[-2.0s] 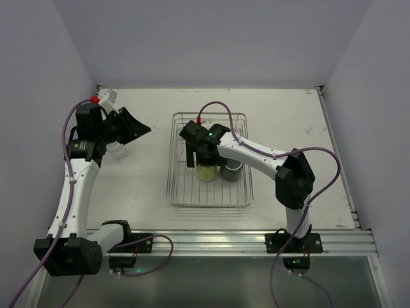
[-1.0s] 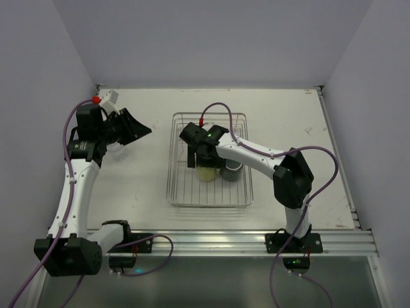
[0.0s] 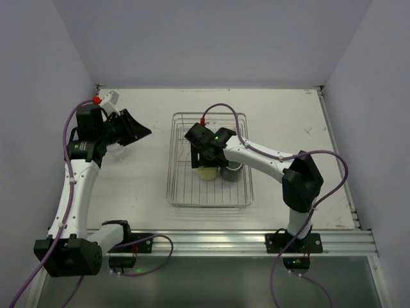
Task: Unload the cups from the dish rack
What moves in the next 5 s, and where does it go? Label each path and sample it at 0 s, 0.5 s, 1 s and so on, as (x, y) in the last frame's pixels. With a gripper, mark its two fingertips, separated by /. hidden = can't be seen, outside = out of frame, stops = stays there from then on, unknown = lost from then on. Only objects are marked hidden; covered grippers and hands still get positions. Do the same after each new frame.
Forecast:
yellow mug: (208, 167) (204, 164) (208, 155) (207, 146) (209, 144) (208, 145) (209, 149) (206, 145) (203, 145) stops
robot's left gripper: (146, 133)/(150, 131) (148, 134)/(153, 132) (159, 139)/(163, 137) (181, 155)/(183, 152) (183, 152)/(185, 149) (187, 150)/(190, 149) (188, 151)/(191, 150) (193, 152)/(195, 151) (199, 151)/(200, 150) stops
robot's right gripper: (199, 165)/(219, 164) (197, 162)/(217, 161) (203, 154)/(220, 155) (205, 143)/(217, 147) (208, 139)/(216, 147) (208, 140)/(214, 149) (209, 146)/(214, 155) (206, 140)/(210, 150) (204, 140)/(207, 151) stops

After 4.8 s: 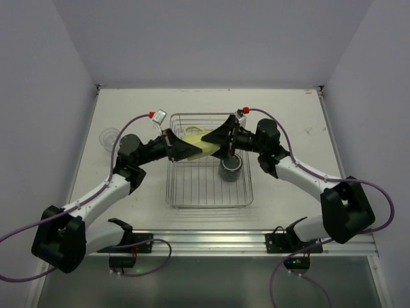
yellow mug: (202, 144) (201, 147) (199, 149) (196, 149) (192, 146) (176, 139) (152, 147) (144, 149) (142, 144) stops
robot's left gripper: (201, 149)/(202, 149) (200, 151)/(201, 151) (199, 154)/(200, 154) (198, 151)/(199, 151) (194, 147)/(195, 147) (179, 140)/(181, 140) (158, 147)/(160, 146) (152, 150)/(154, 150) (151, 146)/(153, 145) stops
robot's right gripper: (202, 139)/(204, 151) (201, 142)/(204, 153) (202, 144)/(206, 154) (206, 147)/(211, 156) (208, 154)/(215, 161) (209, 156)/(217, 163) (210, 159)/(218, 166) (211, 161)/(220, 167) (213, 163)/(226, 168) (219, 164)/(235, 168) (228, 165)/(246, 168)

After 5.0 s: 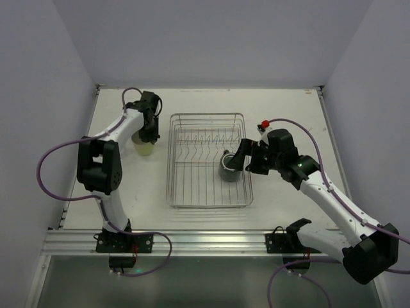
dark gray mug: (231, 167) (231, 167) (231, 167) (231, 167) (231, 167) (231, 167) (231, 167) (230, 167) (229, 167) (228, 161) (227, 158)
robot's left gripper: (150, 143)/(153, 143) (148, 142)/(151, 142) (144, 140)/(150, 140) (136, 126)/(149, 125) (152, 118)/(167, 117) (159, 130)/(173, 130) (160, 131)/(174, 132) (161, 134)/(175, 134) stops
robot's right gripper: (228, 165)/(246, 168) (229, 165)/(247, 168) (230, 164)/(249, 167) (230, 163)/(250, 166) (225, 159)/(247, 157) (223, 165)/(245, 160) (221, 167)/(242, 162) (220, 169)/(242, 163) (220, 170)/(240, 164) (220, 163)/(241, 159) (221, 153)/(240, 152)

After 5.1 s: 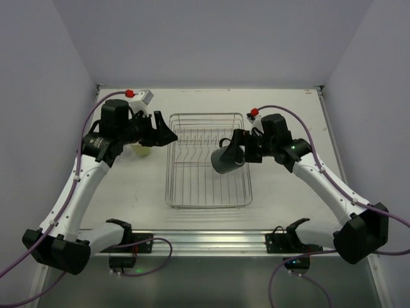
dark gray mug: (227, 158) (219, 150) (217, 144) (210, 147) (203, 147) (201, 147) (177, 152) (143, 164) (136, 170) (137, 173) (139, 173)
robot's left gripper: (164, 137)/(177, 137) (177, 151)/(185, 149) (184, 151)/(189, 152) (192, 152)/(195, 154) (203, 154)/(204, 155) (204, 151)/(205, 152) (184, 151)/(185, 151) (146, 168)/(149, 167) (146, 171)/(148, 170) (147, 175)/(149, 175) (148, 175)/(150, 175)
robot's right gripper: (222, 158)/(238, 159) (219, 148)/(222, 154) (220, 141)/(219, 150) (211, 143)/(211, 154) (203, 144)/(203, 154) (203, 142)/(202, 153) (218, 141)/(217, 151) (225, 147)/(236, 152) (232, 155)/(247, 158) (234, 159)/(250, 161) (235, 161)/(251, 163)

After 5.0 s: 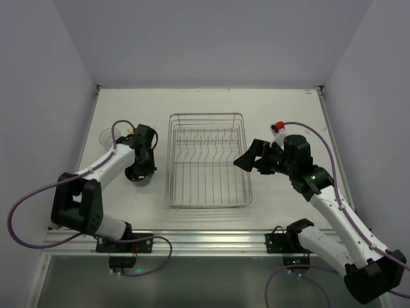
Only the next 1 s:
robot's left gripper: (148, 175)/(150, 175) (147, 174)/(151, 173) (139, 154)/(151, 151)

